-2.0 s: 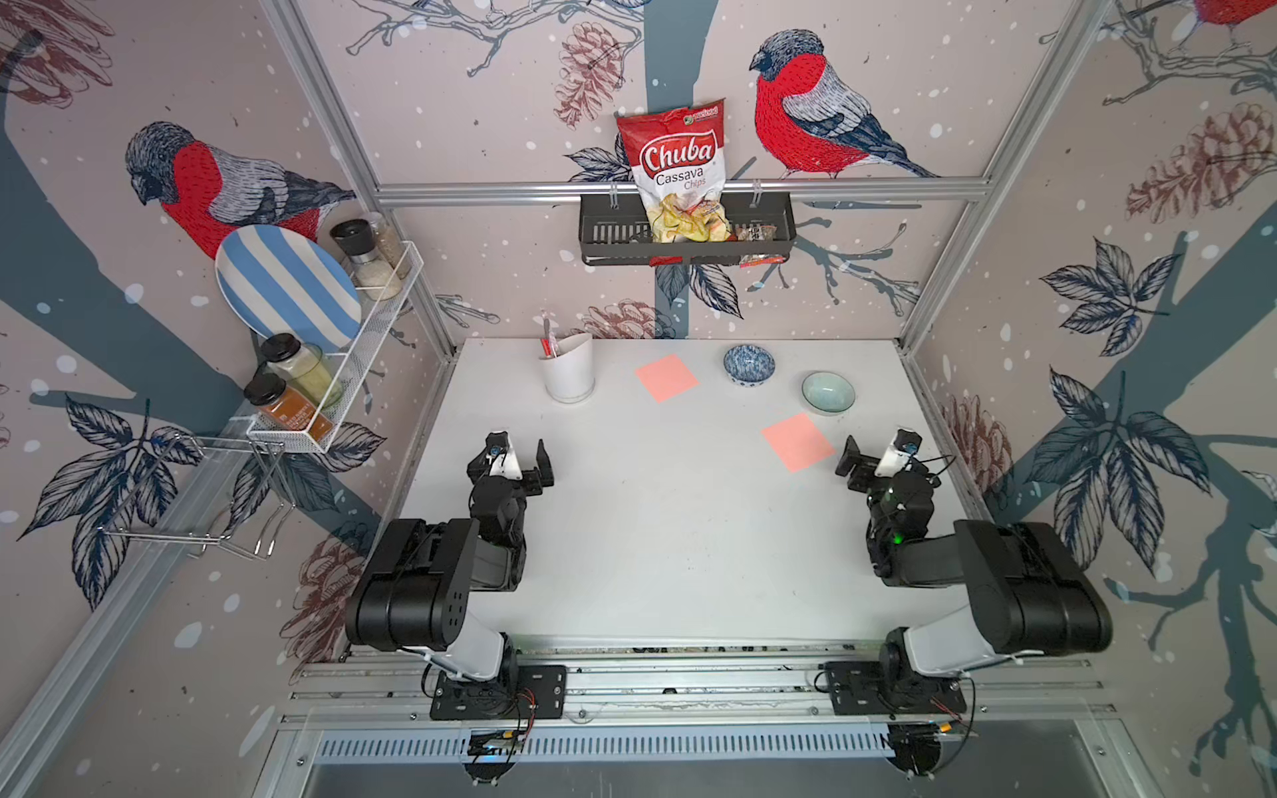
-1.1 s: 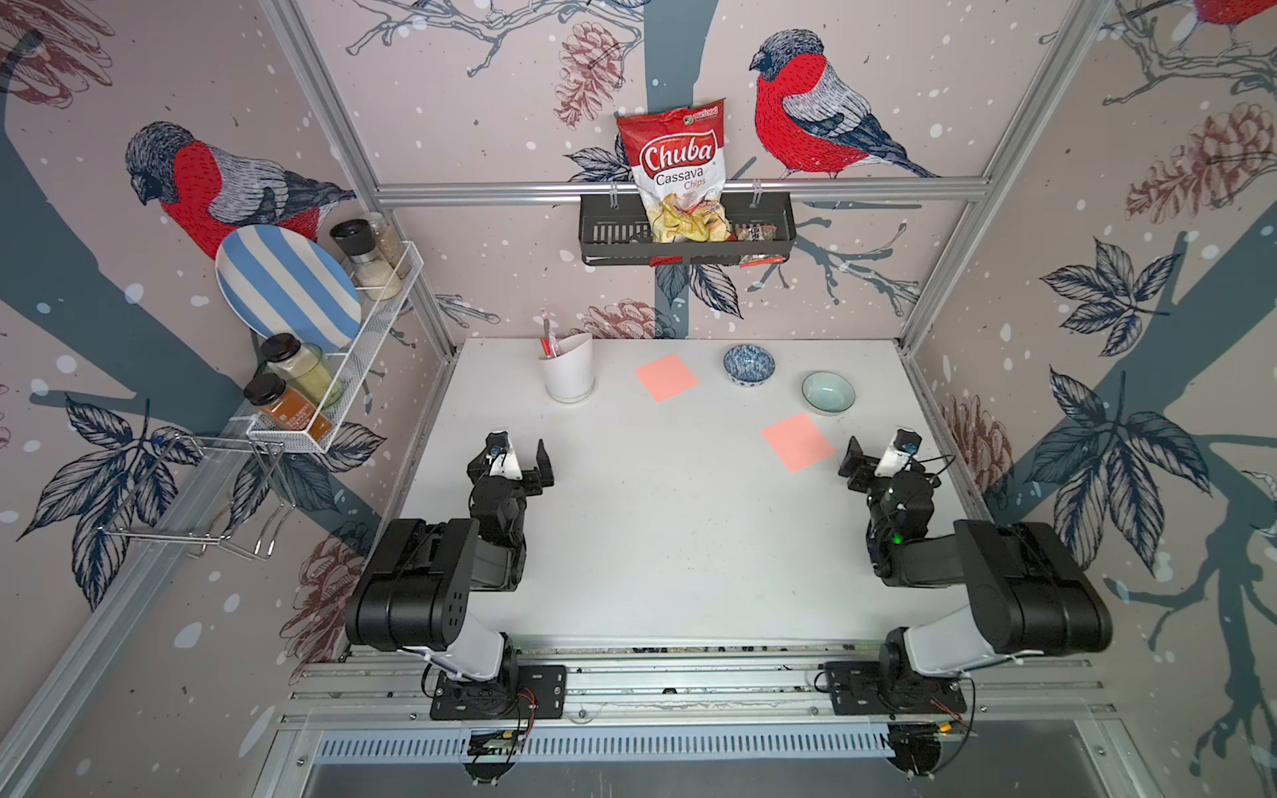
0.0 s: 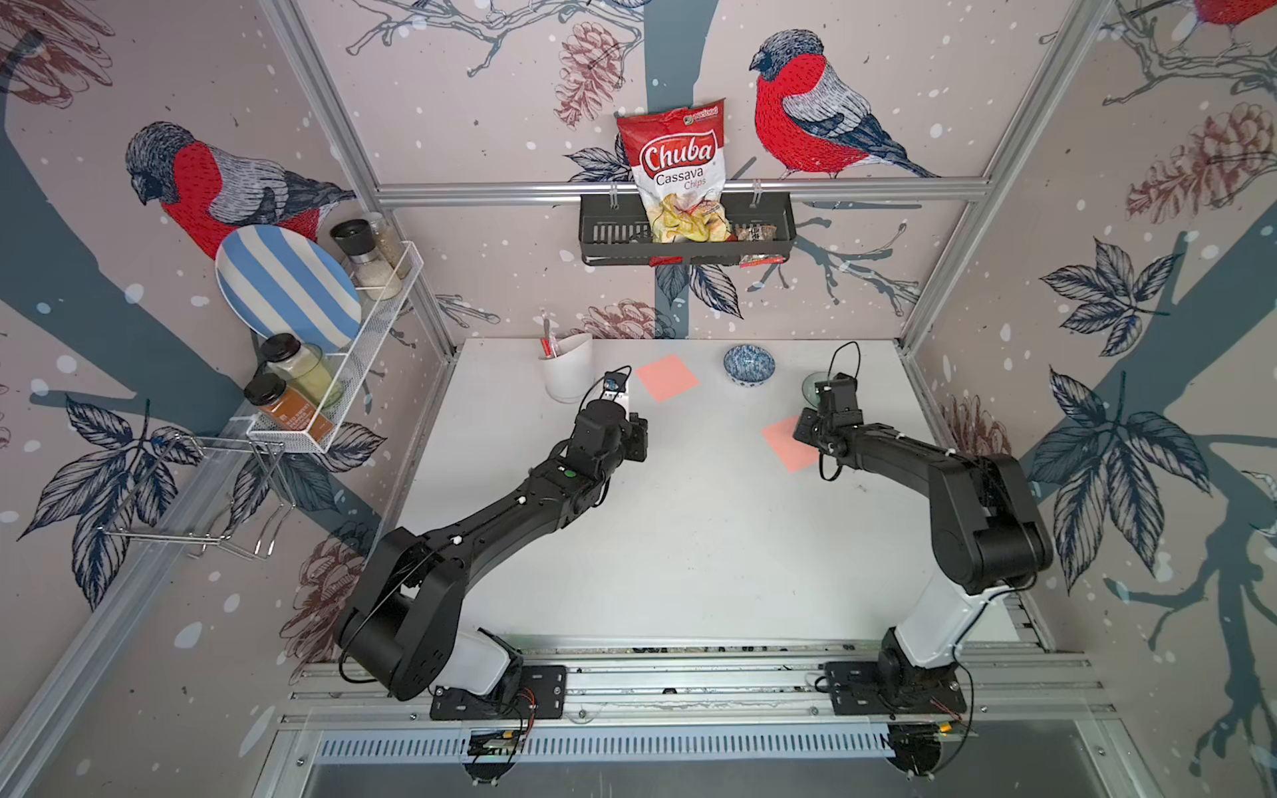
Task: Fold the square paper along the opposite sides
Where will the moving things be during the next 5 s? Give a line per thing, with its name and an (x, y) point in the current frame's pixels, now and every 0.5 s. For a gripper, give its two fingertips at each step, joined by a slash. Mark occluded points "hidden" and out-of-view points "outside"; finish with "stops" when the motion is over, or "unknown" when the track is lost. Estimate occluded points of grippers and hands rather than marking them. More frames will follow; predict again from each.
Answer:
pink square paper: (798, 443) (798, 443) (764, 451) (698, 489) (710, 519) stops
robot's left gripper: (635, 415)/(636, 415) (640, 426)/(640, 426) (637, 426)/(638, 426) (633, 423)/(634, 423) (637, 444)/(637, 444) (672, 455)/(673, 455) (696, 498)/(696, 498) (692, 512)/(693, 513) stops
robot's right gripper: (811, 426)/(812, 426) (799, 439)/(799, 439) (761, 453)/(761, 453) (699, 490)/(699, 490) (707, 516)/(707, 516) (737, 484)/(757, 486) (744, 501)/(763, 507) (729, 513)/(746, 519) (732, 516)/(750, 524) (734, 519)/(753, 528) (719, 508)/(737, 516)

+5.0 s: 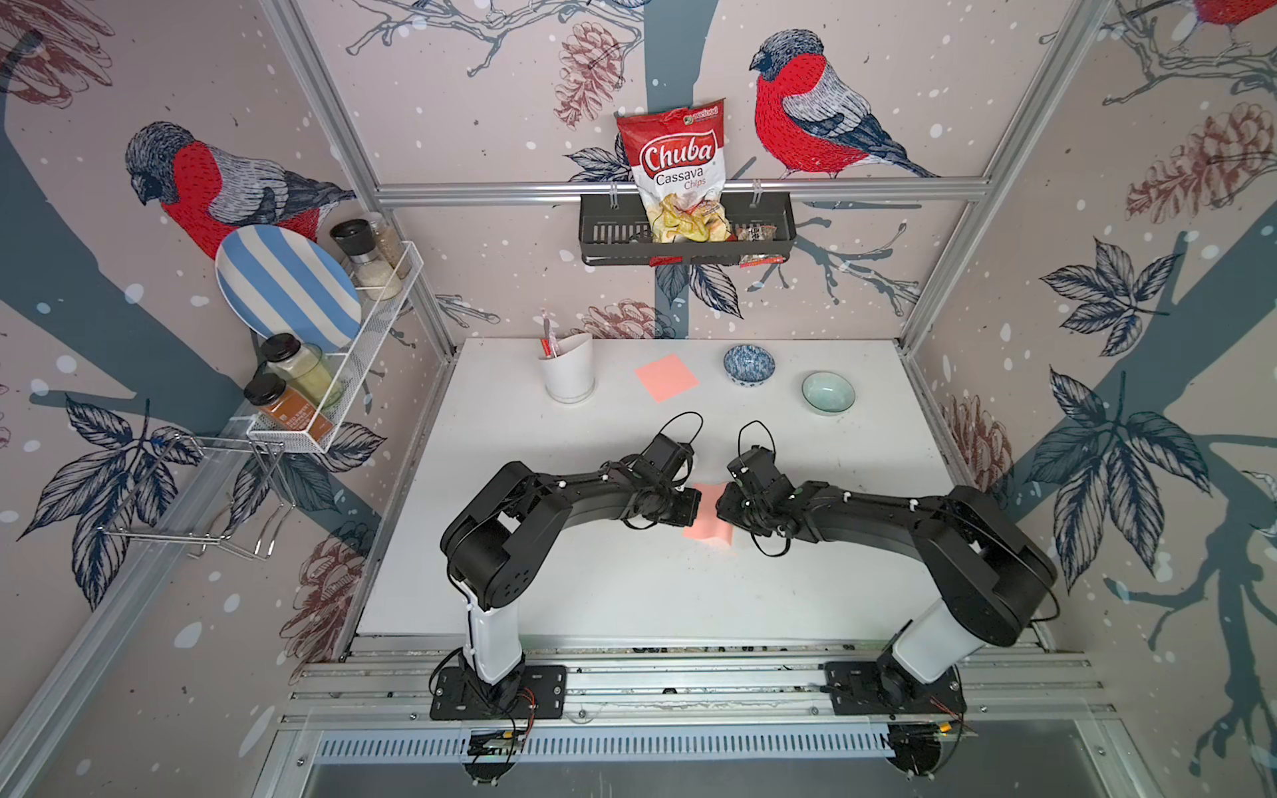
pink square paper: (710, 517) (709, 515) (717, 511) (751, 450) (762, 407) (736, 405) (726, 408) (722, 411) (721, 410) (719, 411) (724, 396)
robot's left gripper: (693, 518)/(694, 518) (689, 518)/(690, 518) (692, 449)/(693, 449) (671, 394)/(697, 405) (700, 398)/(715, 445) (708, 392)/(716, 438) (708, 399)/(710, 425) (707, 403)/(707, 413) (705, 400)/(707, 412) (705, 405)/(705, 406) (702, 396)/(702, 396)
robot's right gripper: (719, 508)/(737, 516) (718, 509)/(729, 513) (725, 499)/(735, 502) (764, 441)/(771, 441) (783, 400)/(788, 395) (758, 399)/(761, 390) (749, 397)/(752, 388) (744, 400)/(747, 391) (744, 399)/(748, 389) (743, 403)/(746, 393) (729, 372)/(758, 344)

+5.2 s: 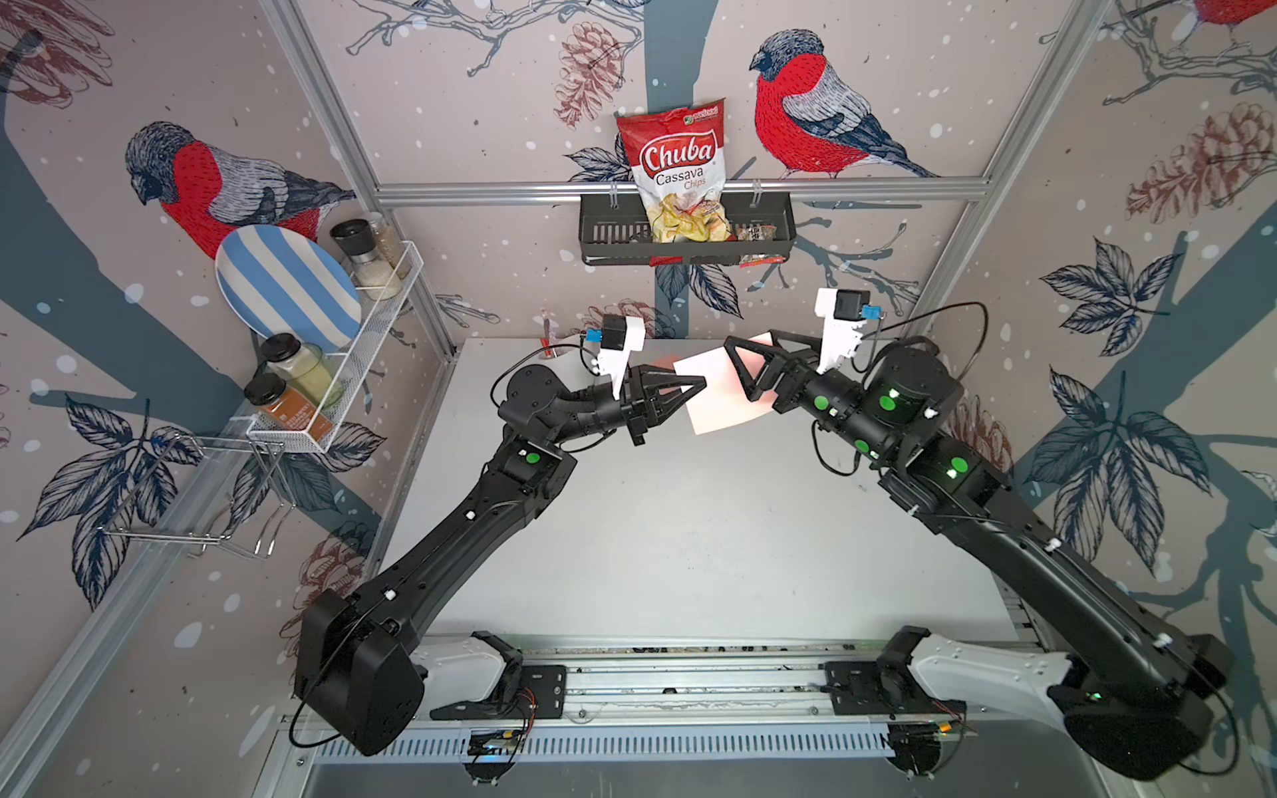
pink square paper: (728, 385) (701, 358) (698, 369) (722, 394) (731, 404) (734, 408) (734, 407) (731, 404) (717, 401) (711, 403) (714, 414)
robot's left gripper: (704, 380)/(704, 381) (687, 352)/(688, 352) (681, 363)/(681, 363) (711, 387)/(711, 388) (714, 394)/(714, 395) (711, 399)/(711, 400) (711, 398)/(711, 398) (710, 383)/(710, 384) (707, 379)/(707, 380) (707, 384)/(708, 385) (712, 398)/(712, 399)
robot's right gripper: (728, 341)/(767, 333) (772, 313)/(809, 319) (750, 334)/(789, 330) (801, 358)/(835, 349) (795, 382)/(822, 370) (786, 396)/(805, 382) (775, 405)/(789, 386) (767, 414)/(778, 392) (738, 419)/(747, 394) (719, 419)/(728, 394) (712, 424)/(721, 399)

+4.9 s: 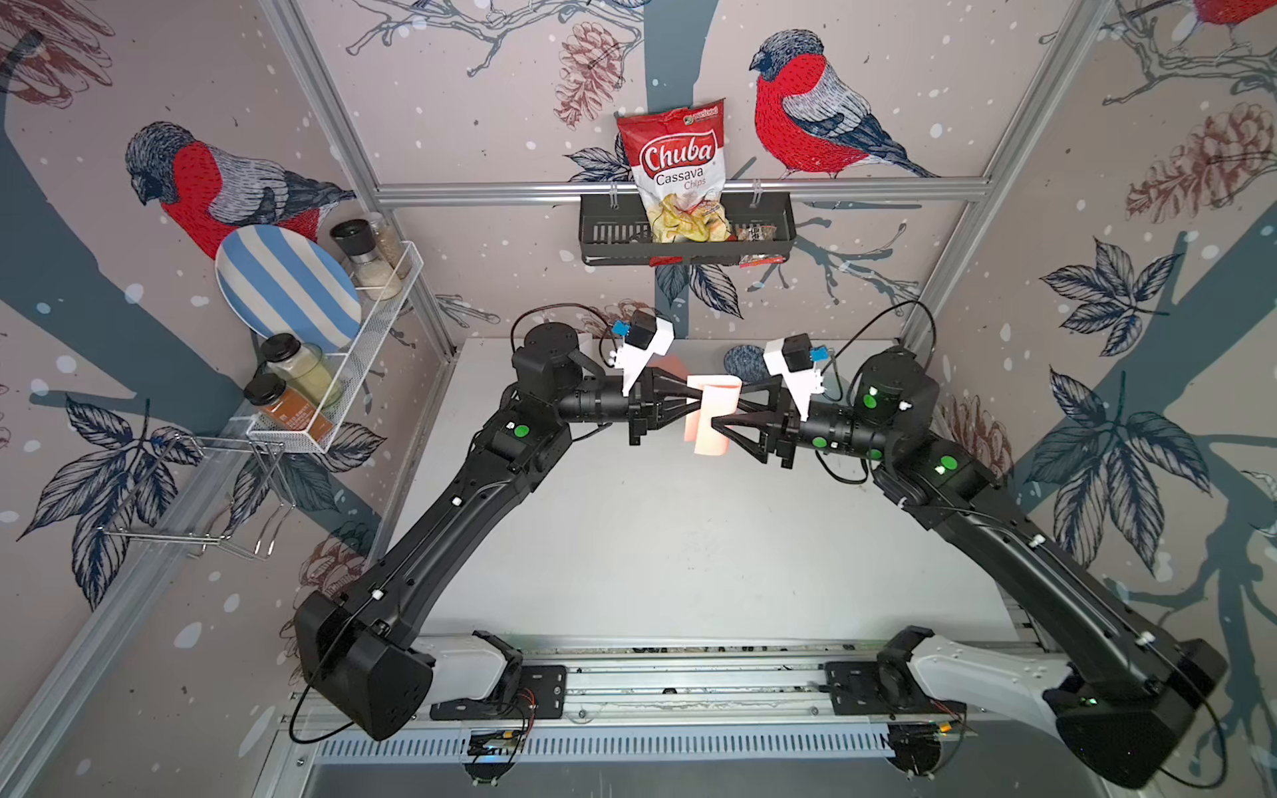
robot's right gripper: (713, 421)/(722, 396) (710, 430)/(718, 404) (709, 428)/(715, 406) (707, 428)/(712, 408) (706, 428)/(710, 409) stops

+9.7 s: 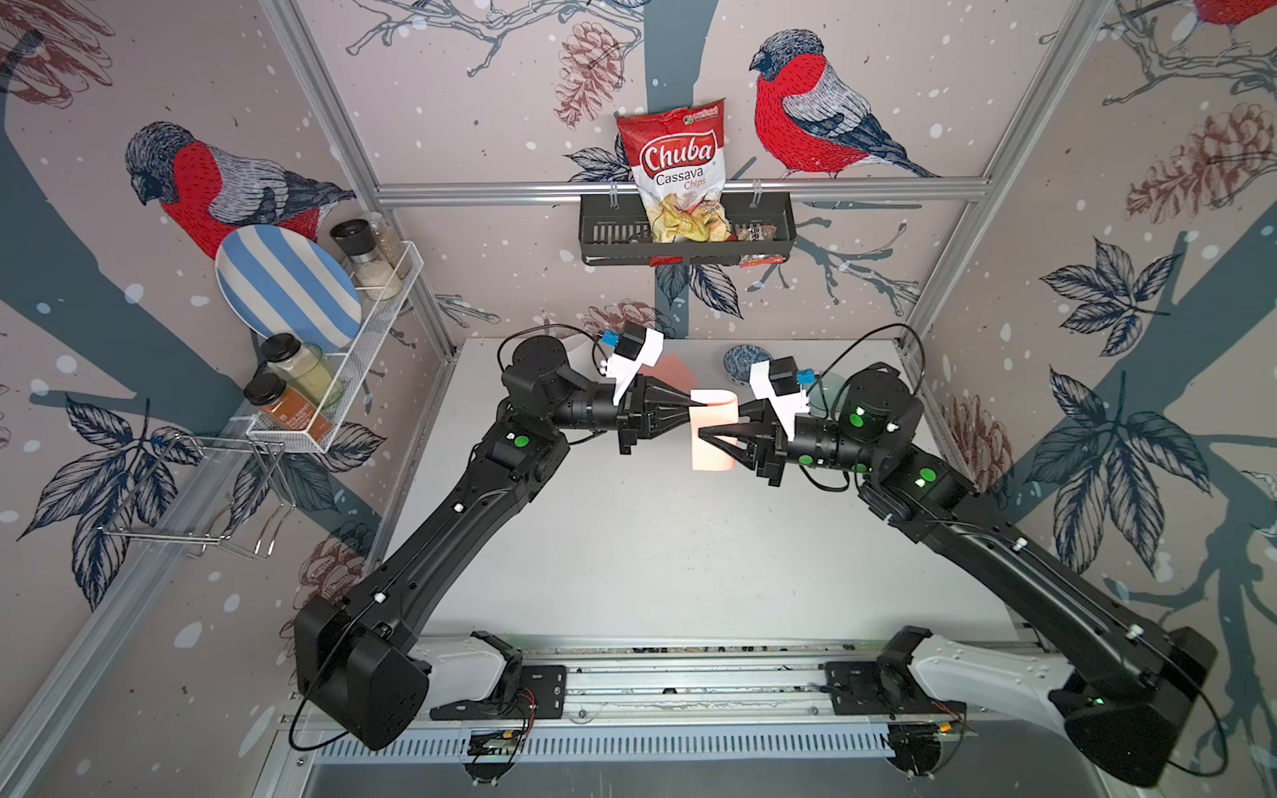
pink square paper: (714, 429) (714, 428) (714, 427) (714, 427) (713, 430) (712, 436) (732, 457) (717, 446) (705, 434) stops
robot's left gripper: (706, 408)/(706, 409) (706, 408)/(706, 409) (706, 409)/(706, 410) (706, 409)/(706, 410) (705, 410)/(705, 411) (701, 383)/(701, 419) (688, 399)/(682, 462) (692, 400)/(680, 461) (692, 383)/(695, 438) (695, 404)/(696, 418) (695, 408)/(695, 413)
robot's right gripper: (700, 432)/(702, 422) (700, 430)/(701, 424) (700, 429)/(701, 424) (699, 428)/(700, 426) (699, 427)/(699, 427) (698, 433)/(698, 433) (717, 455)/(716, 454) (702, 445)/(702, 445) (688, 431)/(688, 430) stops

